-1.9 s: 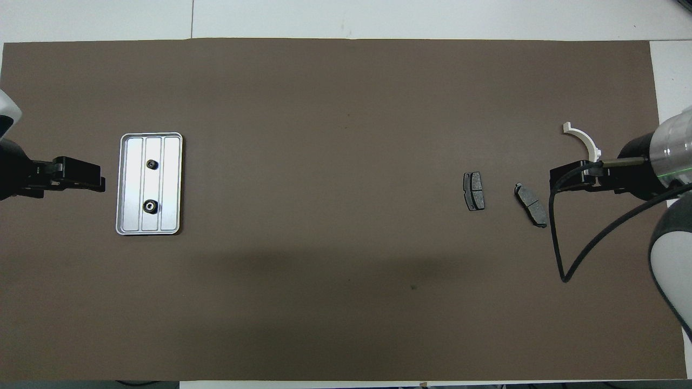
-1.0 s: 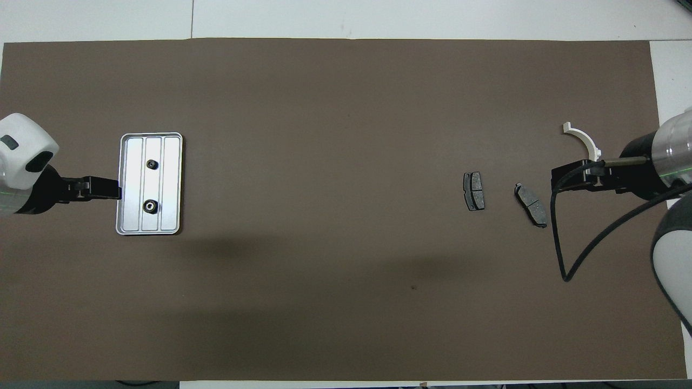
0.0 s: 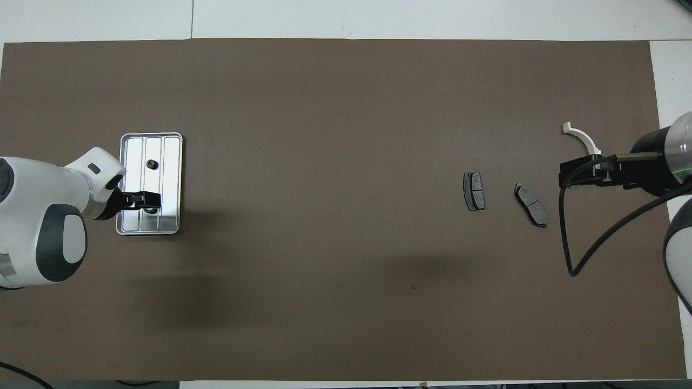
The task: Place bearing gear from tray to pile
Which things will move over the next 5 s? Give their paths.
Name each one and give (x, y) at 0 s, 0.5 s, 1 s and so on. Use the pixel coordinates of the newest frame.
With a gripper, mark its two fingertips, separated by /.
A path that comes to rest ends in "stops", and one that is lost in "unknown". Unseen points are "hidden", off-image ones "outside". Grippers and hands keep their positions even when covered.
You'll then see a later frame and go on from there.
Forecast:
larger black bearing gear: (150, 205) (150, 205) (150, 205) (149, 204) (197, 196) hidden hidden hidden (304, 209) stops
robot's left gripper: (155, 202)/(119, 206) (162, 205)/(128, 209) (163, 204)/(135, 207) (154, 203)/(140, 205) (172, 188)/(157, 191) (279, 212)/(265, 218) (307, 206)/(295, 213) (312, 202)/(292, 213) (270, 178)/(242, 191) (163, 164)/(134, 170) (155, 169)/(127, 173)
robot's right gripper: (623, 181)/(564, 180) (625, 181)/(565, 180) (625, 181)/(565, 180) (629, 181)/(569, 179) (623, 177)/(563, 175) (572, 174)/(520, 172) (513, 164)/(468, 158) (496, 163)/(454, 158) (493, 163)/(452, 158) (448, 180)/(408, 170) (384, 203)/(345, 189)

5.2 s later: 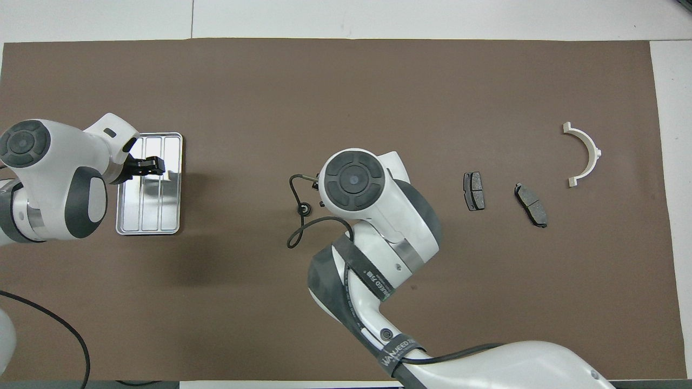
smaller black bearing gear: (152, 164) (152, 164) (152, 164) (152, 164) (144, 159) (149, 149) (185, 149) hidden hidden hidden hidden
robot's left gripper: (157, 169)/(129, 173) (158, 168)/(129, 172) (160, 167)/(133, 170) (157, 167)/(149, 168) (141, 162)/(133, 164) (151, 154)/(143, 156) (189, 156)/(181, 158) (262, 173)/(254, 176) (312, 191)/(305, 194) (318, 193)/(311, 197) (321, 190)/(304, 199)
robot's right gripper: (370, 205)/(331, 190) (335, 200)/(300, 184) (322, 200)/(287, 185) (323, 213)/(290, 199) (318, 214)/(291, 202) (312, 209)/(300, 204) (325, 204)/(312, 198) (424, 153)/(408, 150) (529, 120)/(513, 122) (527, 124)/(513, 126) (524, 124)/(510, 126)

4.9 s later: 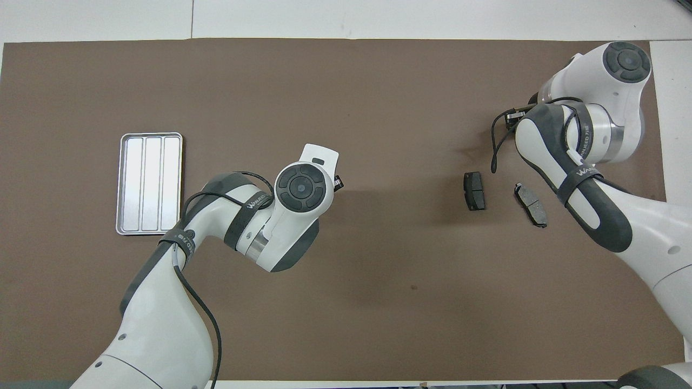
robot's left gripper: (320, 192)/(307, 199) (287, 160)/(253, 173) (131, 140)/(84, 146) (37, 162)/outside (46, 180)/outside (54, 179)/outside (54, 181)/outside (56, 182)/outside (56, 183)/outside (61, 185)/(0, 191) (61, 186)/(0, 192)
robot's right gripper: (523, 124)/(510, 126) (528, 123)/(506, 126) (531, 120)/(492, 125) (440, 155)/(399, 141) (364, 196)/(329, 174) (338, 205)/(307, 184) (332, 210)/(300, 192) (328, 204)/(309, 192) (319, 197)/(311, 192) (358, 172)/(349, 168) (461, 127)/(451, 125)

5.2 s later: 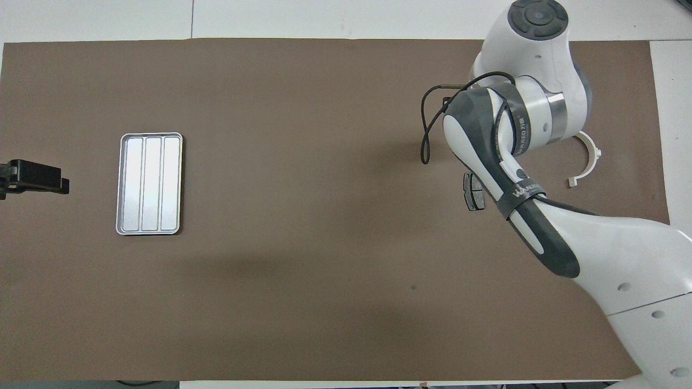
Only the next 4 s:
robot's right gripper: (488, 126)/(478, 125) (486, 132)/(477, 132) (490, 133)/(475, 133) (510, 121)/(471, 122) (526, 116)/(486, 116) (579, 133)/(526, 132) (638, 198)/(571, 195) (634, 203)/(568, 200) (634, 203)/(568, 200)

